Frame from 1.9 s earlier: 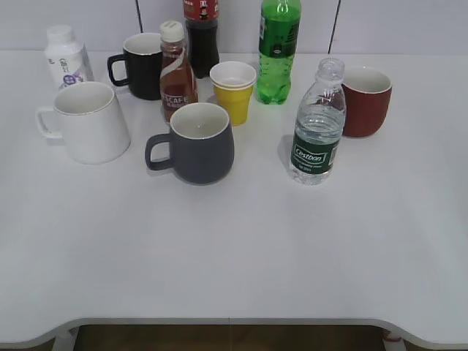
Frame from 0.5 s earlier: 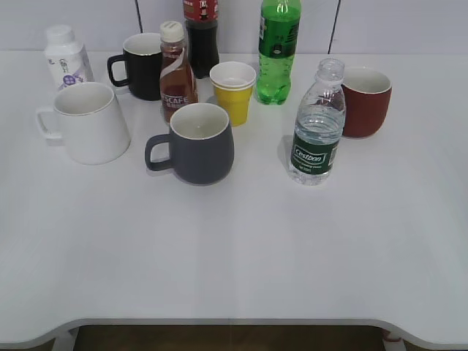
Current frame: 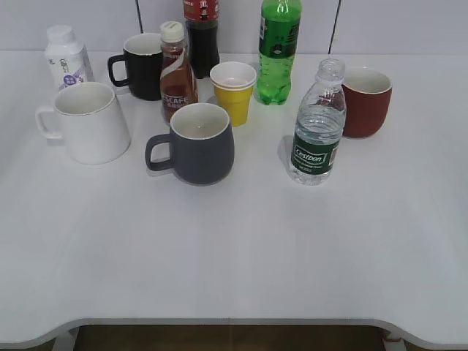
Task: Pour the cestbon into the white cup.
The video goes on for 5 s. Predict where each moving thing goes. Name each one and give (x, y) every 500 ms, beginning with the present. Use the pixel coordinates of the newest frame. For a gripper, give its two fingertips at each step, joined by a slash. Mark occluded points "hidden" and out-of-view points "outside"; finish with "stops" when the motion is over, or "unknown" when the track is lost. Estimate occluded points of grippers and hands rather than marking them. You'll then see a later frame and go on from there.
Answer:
white mug: (88, 122) (88, 122) (88, 122) (88, 122) (87, 122) (78, 117) (67, 99) (60, 85) (67, 83) (99, 95) (164, 120)
clear Cestbon water bottle: (318, 126) (318, 126) (318, 126) (318, 126) (318, 126) (318, 126) (318, 126) (318, 126) (317, 124) (309, 118) (289, 86)
robot's left gripper: outside outside outside/(18, 137) (18, 130)/(40, 133) (35, 116)/(51, 118) (40, 105)/(42, 105) (19, 62)/(21, 62) (20, 58)/(22, 59) (18, 49)/(20, 50) (56, 56)/(58, 57) (145, 79)/(147, 80)
robot's right gripper: outside outside outside outside outside outside outside (369, 158)/(418, 139) (299, 151)/(342, 144) (292, 131)/(322, 128) (274, 114)/(299, 87)

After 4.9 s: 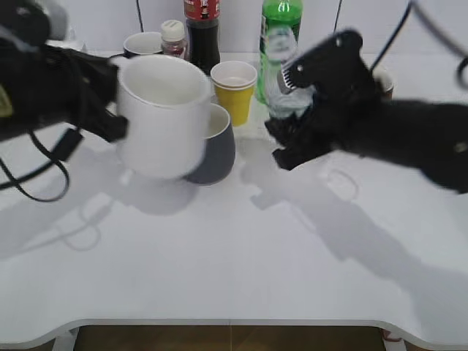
white mug: (159, 115) (180, 135) (198, 153) (197, 157) (196, 158) (195, 159) (192, 141) (111, 74) (98, 105) (105, 129) (106, 134)
clear Cestbon water bottle: (290, 90) (286, 74) (281, 58) (280, 42) (278, 34) (277, 29) (285, 47) (326, 71) (338, 82) stops
robot's left gripper: (127, 71)/(129, 72) (171, 107)/(173, 108) (171, 107)/(172, 109) (169, 112)/(171, 113) (169, 112)/(171, 114) (169, 114)/(170, 115) (165, 103)/(167, 104) (53, 27)/(55, 28) (65, 92)/(66, 92) (73, 113)/(75, 114) (63, 125)/(75, 127)
robot's right gripper: (274, 125)/(302, 106) (276, 91)/(287, 50) (279, 72)/(281, 28) (286, 50)/(285, 6) (289, 32)/outside (289, 32)/outside (272, 82)/(298, 52) (309, 99)/(342, 86) (311, 107)/(343, 95) stops

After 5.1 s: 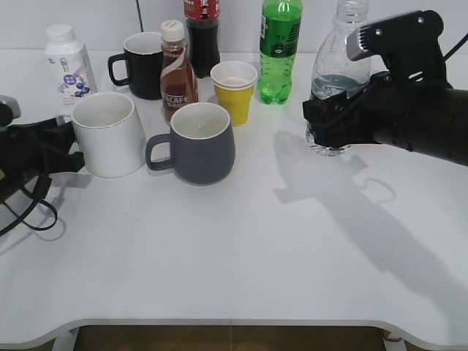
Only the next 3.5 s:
clear Cestbon water bottle: (338, 83) (334, 114) (328, 129) stops
robot's left gripper: (59, 126)/(74, 128) (40, 129)/(58, 131) (30, 130)/(48, 133) outside outside stops
robot's right gripper: (311, 108)/(344, 97) (306, 133)/(337, 126) (300, 145)/(341, 137) (340, 68)/(393, 49) outside outside stops

